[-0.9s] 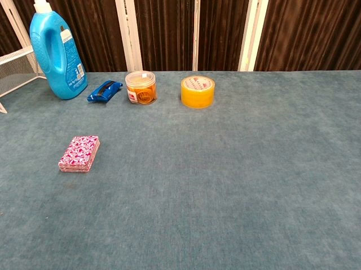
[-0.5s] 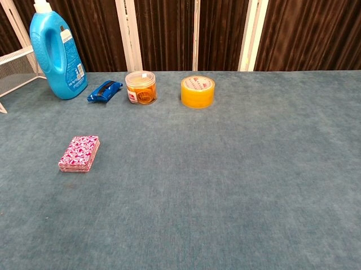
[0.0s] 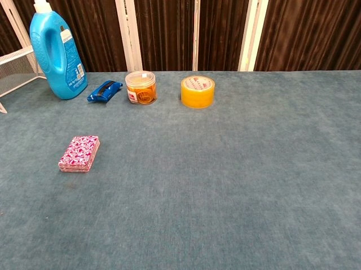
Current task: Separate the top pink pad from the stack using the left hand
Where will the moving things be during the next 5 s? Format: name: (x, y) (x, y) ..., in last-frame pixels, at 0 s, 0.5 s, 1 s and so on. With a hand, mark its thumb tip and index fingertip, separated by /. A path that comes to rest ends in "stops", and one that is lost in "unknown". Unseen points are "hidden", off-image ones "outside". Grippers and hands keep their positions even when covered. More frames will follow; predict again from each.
pink patterned pad (thick card packet): (80, 152) (80, 152) (80, 152) (80, 152) (85, 150) (101, 144) (122, 161) (124, 168) (123, 169) (125, 169) (134, 168)
pink patterned pad (thin card packet): (80, 155) (80, 155) (80, 155) (80, 155) (85, 152) (102, 147) (123, 164) (124, 171) stops
left robot hand: outside outside (40, 168)/(68, 121) (64, 173)/(86, 133) (74, 169)/(93, 133) (91, 165)/(111, 126) (111, 182)/(131, 142) (112, 189)/(133, 149) (111, 188)/(135, 145) (111, 190)/(133, 150) (121, 187)/(142, 147)

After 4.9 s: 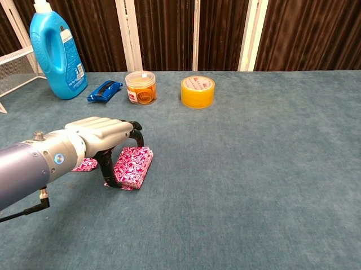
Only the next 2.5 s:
pink patterned pad (thick card packet): (133, 167) (138, 169) (155, 179) (170, 186) (174, 186) (174, 186)
left robot hand: (120, 186)/(141, 147) (124, 190)/(146, 149) (141, 200)/(165, 158) (154, 207)/(183, 162) (150, 197)/(183, 144) (43, 145)/(76, 77)

